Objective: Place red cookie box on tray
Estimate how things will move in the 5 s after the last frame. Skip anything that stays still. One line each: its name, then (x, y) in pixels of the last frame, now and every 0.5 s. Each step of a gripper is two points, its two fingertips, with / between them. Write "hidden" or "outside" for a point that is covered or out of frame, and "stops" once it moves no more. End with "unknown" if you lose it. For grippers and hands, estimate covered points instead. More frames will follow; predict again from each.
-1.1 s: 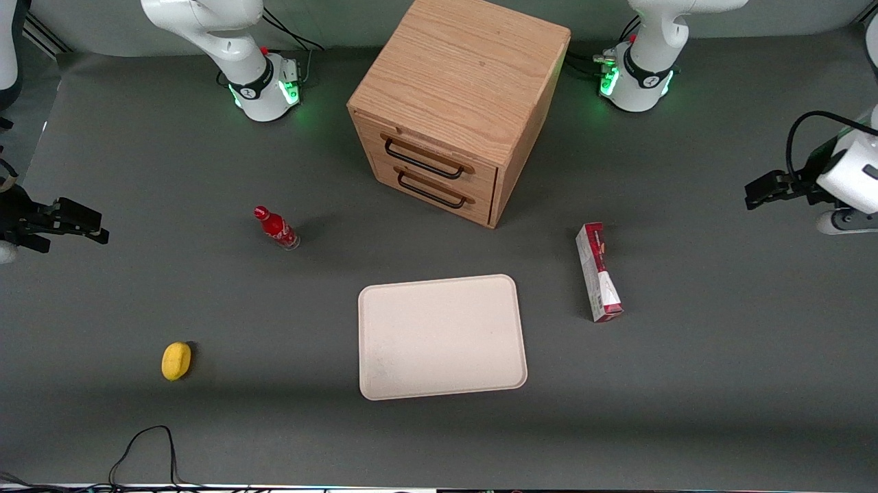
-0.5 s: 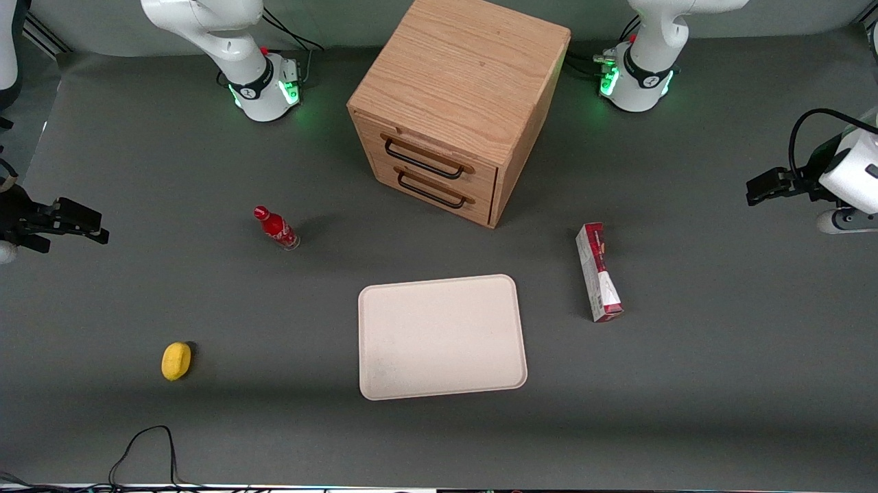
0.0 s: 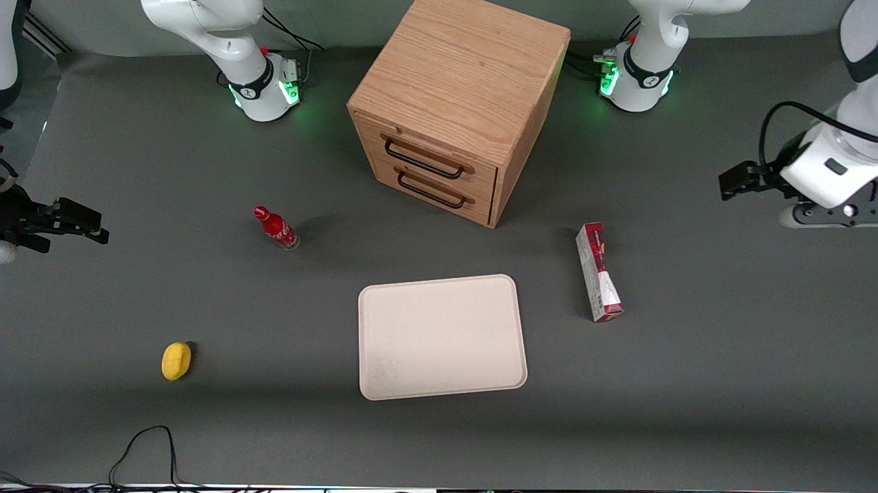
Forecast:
red and white cookie box: (598, 273) (598, 273) (598, 273) (598, 273) (598, 273) (598, 273) (611, 252) (632, 220) (653, 187) (549, 232) (512, 278)
gripper: (725, 195)/(783, 193) (633, 195)/(689, 188) (607, 237)/(657, 229) (581, 274)/(620, 268) (576, 278)/(614, 272) (579, 277)/(611, 272) (595, 275)/(596, 275) (626, 239)/(628, 239) (659, 182)/(661, 182) (558, 231)/(560, 231) (495, 290)/(497, 289)

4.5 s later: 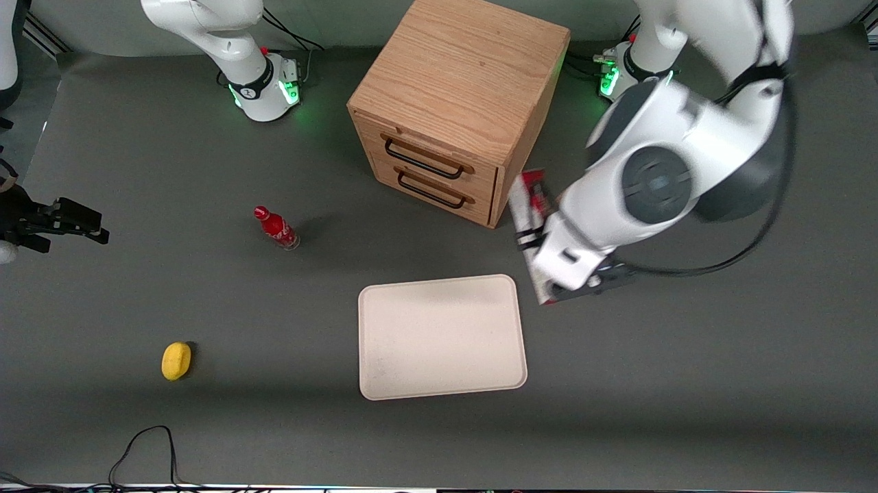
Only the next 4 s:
red and white cookie box: (539, 237) (510, 281) (494, 308) (495, 313) stops
gripper: (543, 239)/(545, 239) (495, 293)/(497, 293) (492, 313)/(494, 312) (493, 316)/(494, 316) (489, 319)/(502, 316) (477, 321)/(515, 314) (498, 301)/(542, 294) (585, 241)/(636, 239) (699, 193)/(752, 190)

